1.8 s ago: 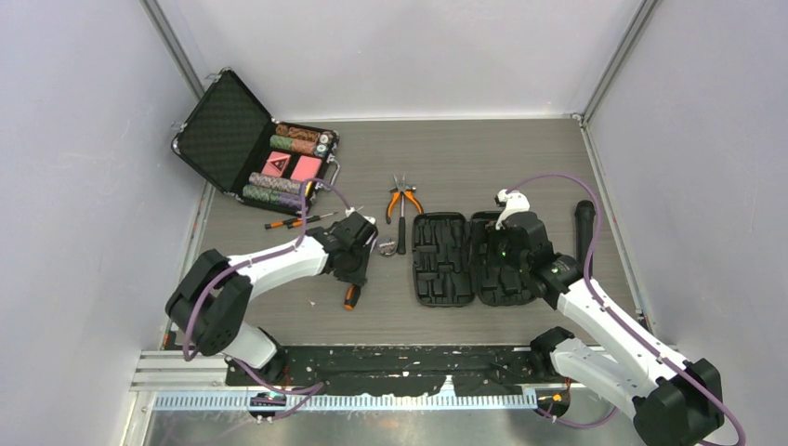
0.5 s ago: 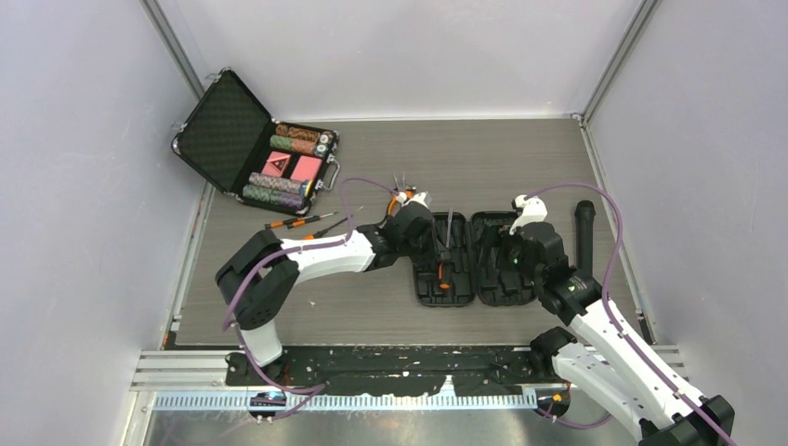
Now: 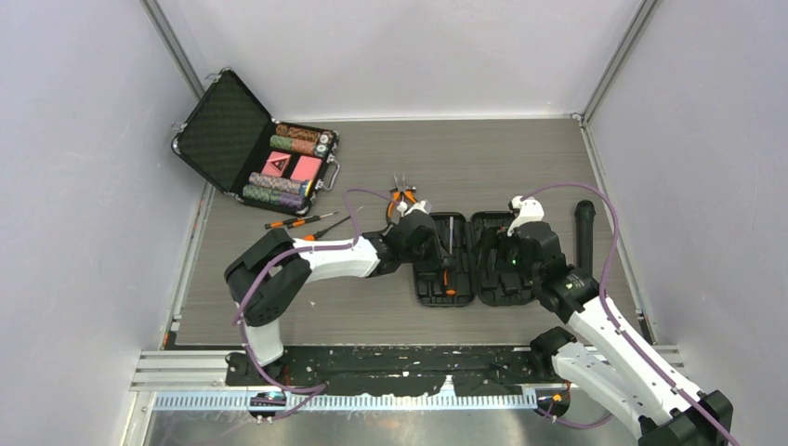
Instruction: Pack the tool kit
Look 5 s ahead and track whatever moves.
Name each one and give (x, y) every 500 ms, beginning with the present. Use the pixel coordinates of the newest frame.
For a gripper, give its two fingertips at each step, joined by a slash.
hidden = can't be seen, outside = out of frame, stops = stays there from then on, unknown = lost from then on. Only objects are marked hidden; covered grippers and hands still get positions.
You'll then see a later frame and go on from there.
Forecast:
robot's left gripper: (452, 264)/(455, 263) (447, 270)/(458, 266) (431, 255)/(445, 251) (430, 251)/(442, 252) (455, 275)/(458, 277) (449, 275)/(452, 275) stops
robot's right gripper: (473, 250)/(504, 248) (472, 250)/(503, 248) (464, 251)/(484, 249) (449, 239)/(461, 238) (445, 229)/(453, 228) (447, 224)/(452, 225) (444, 224)/(448, 224) (443, 230)/(446, 230) stops

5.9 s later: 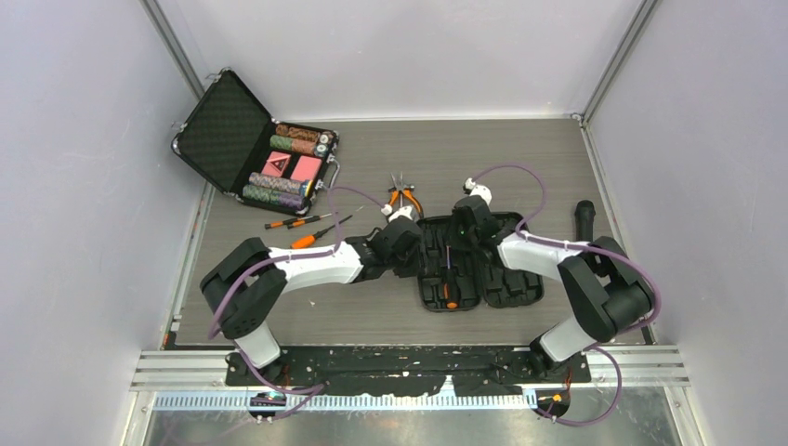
robot's left gripper: (423, 269)/(433, 268) (420, 266)/(435, 265) (415, 256)/(430, 256) (390, 243)/(405, 243) (314, 209)/(332, 208) (312, 226)/(329, 226) (339, 238)/(356, 241) (401, 220)/(416, 223) (449, 224)/(454, 224) (455, 233)/(457, 233) (452, 241)/(454, 241)
robot's right gripper: (447, 236)/(451, 236) (450, 236)/(462, 236) (468, 265)/(471, 265) (455, 255)/(455, 255) (454, 263)/(455, 263) (454, 262)/(454, 262) (451, 261)/(451, 261) (458, 266)/(466, 266) (454, 290)/(464, 291) stops

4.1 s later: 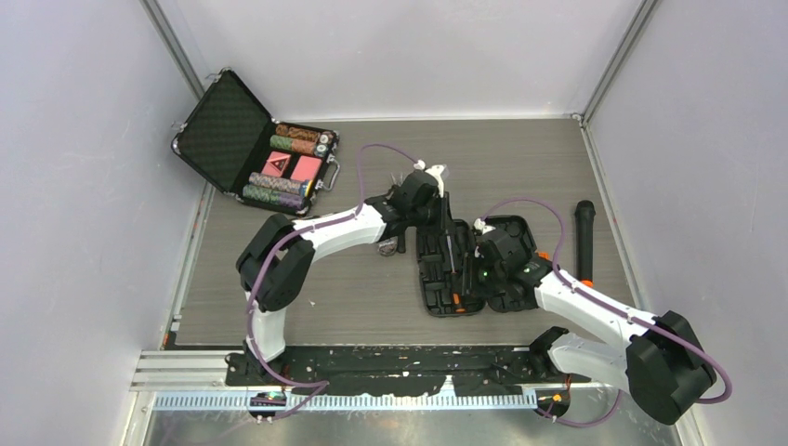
robot's left gripper: (453, 230)/(456, 230) (454, 235)/(456, 236) (451, 243)/(453, 243) (453, 247)/(454, 247) (446, 237)/(453, 237) (441, 228)/(449, 227) (443, 237)/(448, 237) stops

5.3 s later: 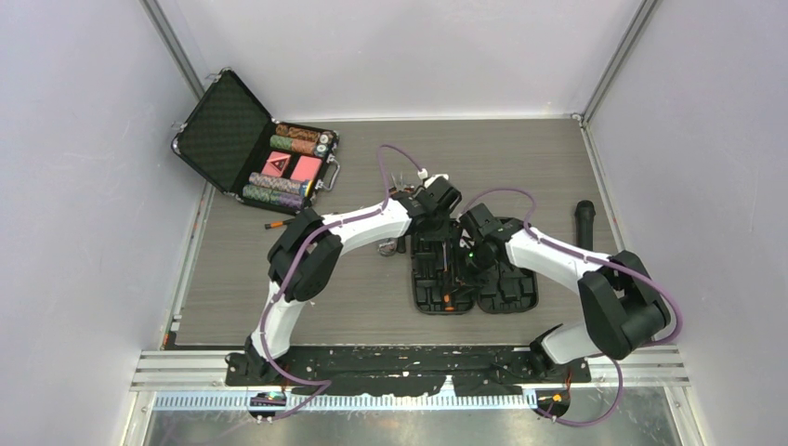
black moulded tool case: (474, 265) (476, 263) (475, 263) (473, 264) (461, 267) (445, 267) stops
screwdriver with black and orange handle: (447, 272) (449, 269) (448, 269) (446, 269) (433, 269) (419, 265) stops
robot's left gripper: (445, 240)/(445, 240) (440, 236)/(446, 236) (410, 230)/(431, 231) (401, 268)/(420, 269) (391, 269)/(395, 269) (384, 255)/(401, 257) (401, 274)/(414, 277) (409, 280)/(416, 283) stops
robot's right gripper: (447, 292)/(456, 293) (456, 270)/(464, 270) (465, 249)/(472, 249) (456, 283)/(461, 283) (432, 297)/(437, 297) (440, 231)/(446, 232) (429, 226)/(433, 227) (426, 230)/(429, 231) stops

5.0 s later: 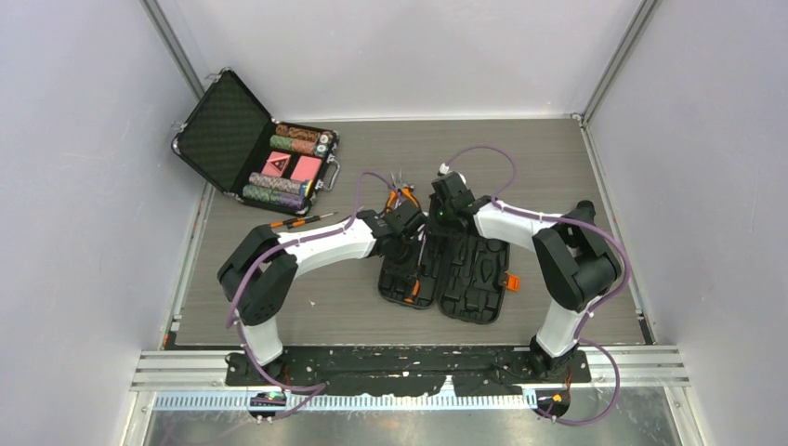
black moulded tool case: (445, 267) (445, 256) (440, 245) (441, 264) (443, 278) (445, 289) (447, 297) stops
screwdriver with black and orange handle: (420, 266) (421, 260) (419, 253) (415, 268) (415, 277) (417, 283) stops
robot's left gripper: (412, 283)/(415, 284) (415, 277)/(419, 277) (415, 270)/(418, 271) (411, 283)/(413, 284) (395, 299)/(405, 301) (370, 260)/(398, 263) (343, 228)/(373, 228) (326, 218)/(354, 218) (299, 236)/(329, 237) (306, 232)/(325, 235) (321, 251)/(338, 252)
robot's right gripper: (429, 235)/(432, 236) (423, 232)/(425, 232) (415, 225)/(417, 226) (419, 236)/(421, 236) (435, 256)/(441, 257) (442, 248)/(460, 247) (447, 249)/(466, 245) (448, 260)/(467, 256) (432, 232)/(450, 229) (431, 224)/(449, 220) (434, 232)/(452, 228)

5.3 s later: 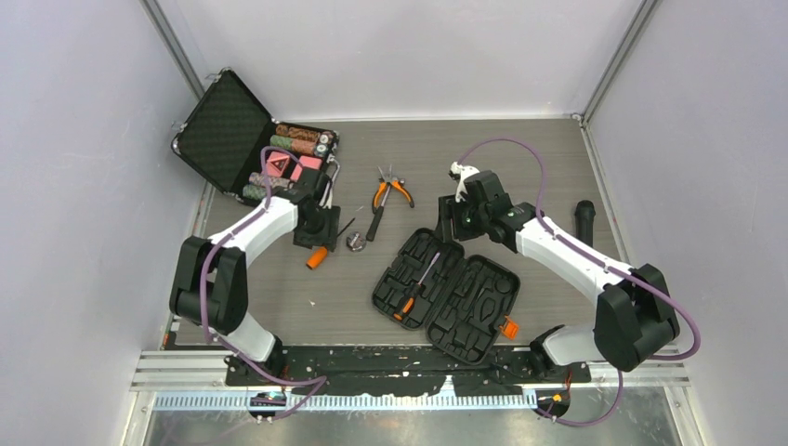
screwdriver with thick orange handle: (331, 243) (338, 248) (345, 242) (353, 233) (362, 225) (372, 218) (400, 213) (407, 237) (411, 254) (418, 250) (425, 244)
robot's left gripper: (313, 247)/(333, 248) (324, 255)/(337, 256) (338, 265)/(343, 265) (354, 246)/(358, 244) (379, 243)/(381, 240) (387, 234)/(388, 231) (362, 232)/(382, 223) (354, 209)/(376, 245) (384, 227)/(387, 252) (385, 254)/(386, 255) (416, 274)/(416, 274)
robot's right gripper: (436, 234)/(454, 230) (438, 240)/(456, 237) (439, 245)/(457, 241) (405, 252)/(421, 243) (378, 263)/(396, 248) (385, 250)/(393, 244) (409, 244)/(417, 238) (425, 263)/(431, 255) (428, 278)/(432, 269) (430, 266)/(437, 254) (477, 231)/(510, 228)

